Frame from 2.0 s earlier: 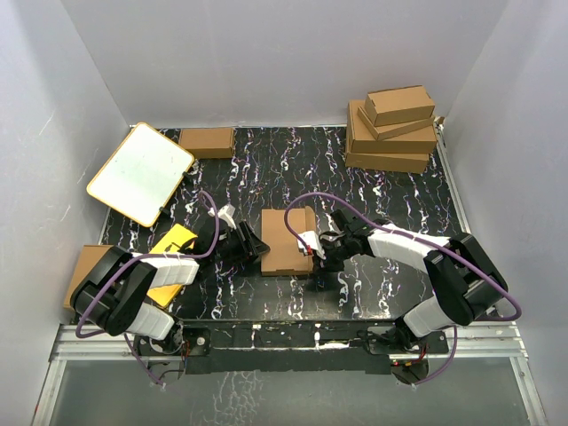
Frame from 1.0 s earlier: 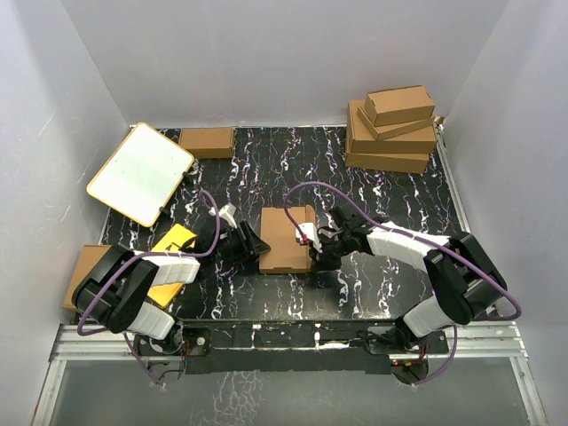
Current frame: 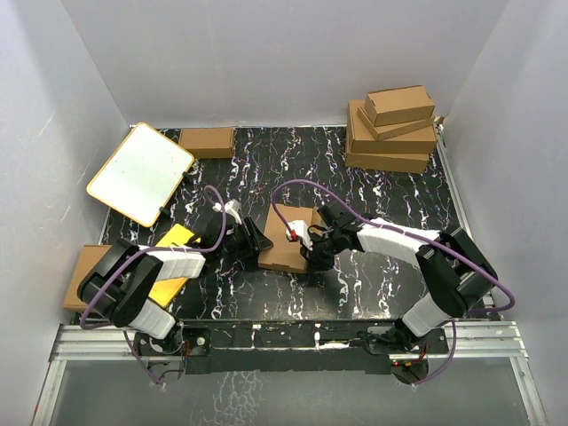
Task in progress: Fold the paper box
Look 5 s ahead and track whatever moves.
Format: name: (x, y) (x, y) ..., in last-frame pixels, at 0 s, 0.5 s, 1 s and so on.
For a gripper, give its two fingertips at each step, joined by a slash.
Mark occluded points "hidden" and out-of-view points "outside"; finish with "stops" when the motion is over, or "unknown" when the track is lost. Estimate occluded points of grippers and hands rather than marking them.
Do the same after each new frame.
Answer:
robot's left gripper: (262, 248)/(273, 244) (263, 247)/(274, 243) (261, 249)/(274, 244) (259, 251)/(272, 246) (260, 250)/(273, 246) (262, 250)/(275, 246) (263, 249)/(275, 245) (264, 249)/(276, 245) (265, 249)/(277, 245) (263, 246)/(276, 243) (250, 235)/(262, 232)
robot's right gripper: (306, 271)/(306, 270) (305, 272)/(305, 269) (310, 267)/(310, 261) (321, 249)/(322, 247) (320, 251)/(321, 250) (315, 252)/(316, 250) (318, 251)/(323, 248) (316, 254)/(320, 254) (313, 256)/(315, 256) (313, 259)/(315, 258) (329, 234)/(333, 227)

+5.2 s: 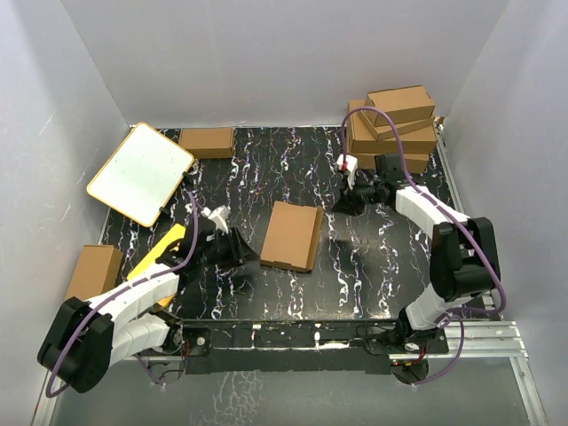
robot's left gripper: (252, 259)/(259, 257) (253, 264)/(263, 261) (259, 249)/(271, 246) (259, 244)/(271, 242) (259, 252)/(268, 249) (258, 274)/(263, 272) (260, 260)/(266, 258) (252, 239)/(260, 237) (268, 214)/(276, 212) (260, 202)/(272, 201) (252, 208)/(268, 219)
robot's right gripper: (330, 209)/(331, 208) (316, 211)/(317, 209) (318, 220)/(318, 219) (320, 225)/(320, 223) (315, 212)/(317, 208) (311, 198)/(312, 197) (313, 208)/(314, 206) (331, 234)/(331, 233) (331, 257)/(331, 255) (319, 267)/(319, 263) (316, 250)/(315, 238)

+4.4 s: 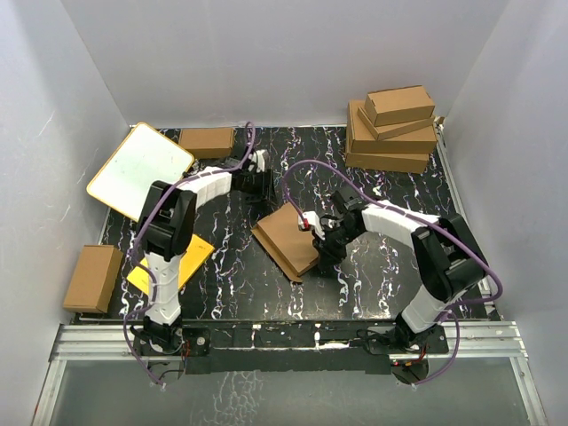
robot's left gripper: (265, 204)/(276, 203) (247, 198)/(264, 207) (285, 264)/(292, 288) (290, 277)/(295, 293) (296, 276)/(300, 288) (298, 276)/(301, 286) (298, 277)/(300, 284) (298, 278)/(300, 284) (298, 279)/(299, 281) stops
robot's right gripper: (318, 268)/(318, 264) (316, 255)/(315, 244) (320, 239)/(323, 227) (319, 234)/(324, 225) (319, 235)/(325, 227) (319, 235)/(324, 228) (319, 235)/(325, 228) (318, 236)/(325, 229) (318, 237)/(325, 231) (319, 233)/(326, 229) (319, 236)/(326, 235)

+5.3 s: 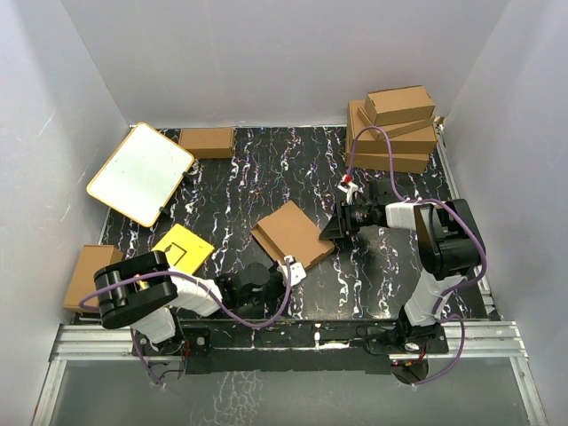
robot's left gripper: (298, 276)/(298, 278) (296, 274)/(297, 275) (295, 273)/(296, 274) (294, 272)/(295, 273) (293, 272)/(294, 274) (292, 271)/(293, 272) (291, 270)/(292, 272) stops

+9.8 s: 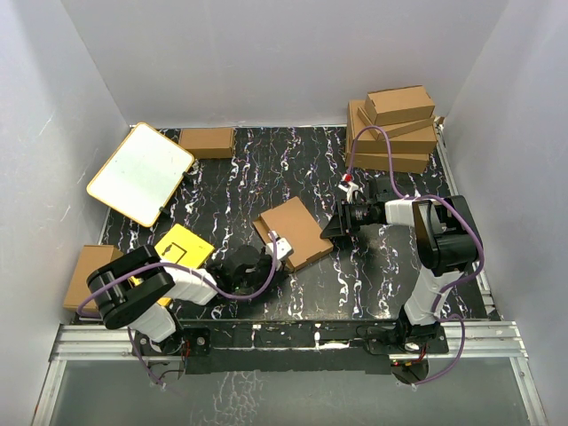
robot's left gripper: (290, 270)/(291, 271) (292, 268)/(293, 270) (293, 266)/(294, 267) (290, 261)/(295, 267) (271, 240)/(293, 249) (247, 236)/(265, 225) (252, 226)/(268, 214) (256, 223)/(265, 216) (262, 218)/(263, 216) (253, 224)/(266, 216) (260, 251)/(274, 242)

